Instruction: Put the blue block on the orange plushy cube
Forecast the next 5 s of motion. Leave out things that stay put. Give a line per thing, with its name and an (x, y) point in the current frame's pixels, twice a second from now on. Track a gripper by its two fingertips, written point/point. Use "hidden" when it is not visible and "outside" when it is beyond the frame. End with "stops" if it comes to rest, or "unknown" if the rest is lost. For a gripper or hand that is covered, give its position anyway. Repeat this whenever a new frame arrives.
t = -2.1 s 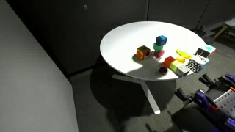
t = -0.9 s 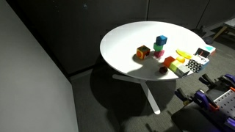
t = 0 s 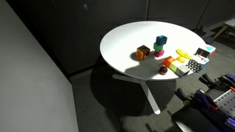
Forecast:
gripper: outside outside outside/(175, 1) (181, 5)/(171, 9) (180, 6)/(170, 10) (180, 7)/(170, 10) (178, 12)/(168, 16) (172, 19)/(162, 23) (166, 23)/(156, 27) (167, 28)/(157, 31) (169, 32)/(159, 35)

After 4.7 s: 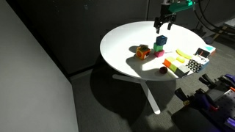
blue block: (162, 40) (162, 40) (162, 40) (162, 40) (162, 40) (162, 40) (162, 40) (161, 40) (158, 40) (155, 40) (151, 40)
gripper: (169, 30)/(158, 33) (169, 33)/(159, 37) (169, 36)/(159, 39) (169, 36)/(159, 40) (169, 37)/(159, 40) (169, 37)/(159, 40) (166, 40)/(160, 42) (165, 39)/(159, 41) (163, 37)/(158, 40) (160, 36)/(155, 38) (155, 38)/(150, 41)

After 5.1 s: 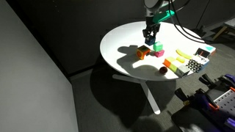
blue block: (150, 40) (149, 42) (147, 43) (146, 45) stops
gripper: (154, 39)/(149, 41) (150, 40)/(145, 43) (149, 41)/(144, 44) (150, 42)/(145, 45) (150, 43)/(144, 46) (150, 41)/(142, 46) (151, 38)/(143, 43) (154, 37)/(145, 42) (158, 36)/(149, 42) (164, 37)/(154, 43) (170, 35)/(159, 41)

